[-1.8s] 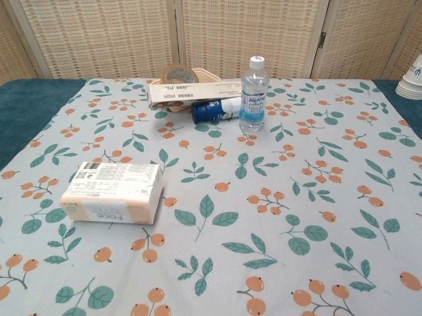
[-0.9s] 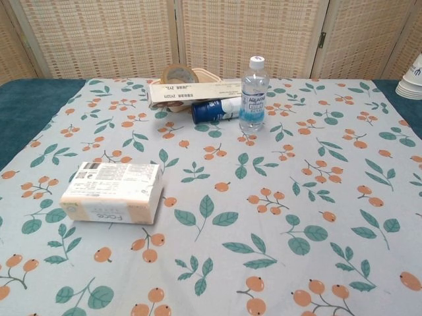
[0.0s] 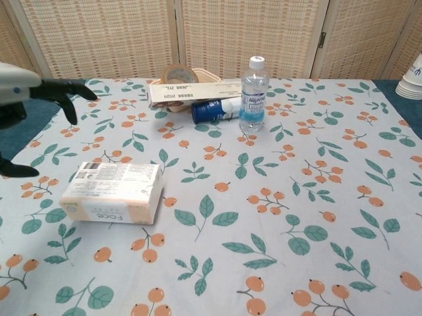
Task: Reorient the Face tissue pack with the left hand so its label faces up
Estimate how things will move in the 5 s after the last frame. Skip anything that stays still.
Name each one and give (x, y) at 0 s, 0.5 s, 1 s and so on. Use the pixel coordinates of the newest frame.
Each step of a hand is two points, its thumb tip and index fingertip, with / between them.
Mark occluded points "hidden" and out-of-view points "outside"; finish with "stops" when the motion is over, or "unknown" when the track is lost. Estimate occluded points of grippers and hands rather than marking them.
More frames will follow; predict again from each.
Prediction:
peach and white Face tissue pack: (113, 193) (113, 193) (113, 193) (113, 193) (113, 193) (113, 188) (145, 146) (147, 116) (132, 134) (140, 149) (154, 157)
left robot hand: (36, 173)/(95, 98) (114, 219)/(164, 144) (125, 215)/(167, 147) (128, 214)/(166, 151) (122, 213)/(158, 155) (120, 205)/(153, 155) (149, 156)/(162, 104) (148, 121)/(136, 69) (132, 140)/(111, 93) (137, 153)/(118, 110) (149, 162)/(133, 116)

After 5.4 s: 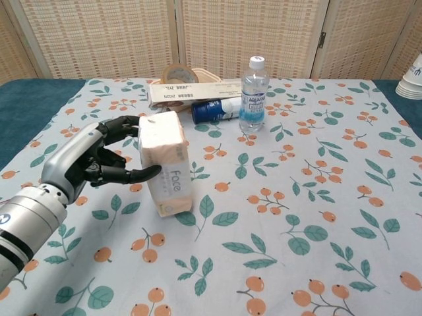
peach and white Face tissue pack: (166, 163) (162, 170) (159, 173) stops
left robot hand: (159, 169)/(145, 121) (155, 176)/(141, 125) (153, 181)/(137, 116) (140, 182)/(122, 109) (92, 154)/(79, 81) (55, 114)/(64, 43) (75, 105)/(116, 35) (109, 127)/(155, 55) (131, 155)/(165, 79) (133, 149)/(161, 74) (135, 153)/(162, 78)

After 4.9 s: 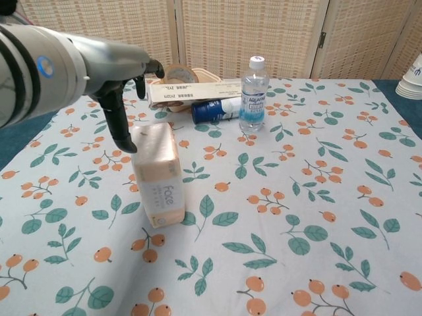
peach and white Face tissue pack: (158, 174) (158, 174) (158, 174) (158, 174) (158, 174) (158, 174) (156, 177) (169, 145) (202, 95) (184, 62) (167, 96)
left robot hand: (134, 151)/(162, 76) (138, 160)/(163, 85) (141, 160)/(166, 86) (151, 159)/(175, 85) (159, 165)/(183, 90) (151, 173)/(175, 103) (146, 174)/(167, 123) (157, 141)/(172, 94) (178, 90)/(180, 44) (147, 67)/(142, 20) (127, 109)/(123, 61)

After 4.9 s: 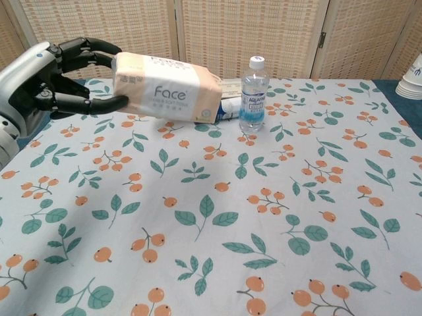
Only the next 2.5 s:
peach and white Face tissue pack: (167, 88) (169, 129) (165, 152) (164, 169) (162, 171) (153, 178)
left robot hand: (126, 100)/(121, 53) (133, 144)/(130, 93) (132, 167)/(129, 120) (129, 183)/(128, 138) (127, 191)/(115, 122) (114, 176)/(102, 107)

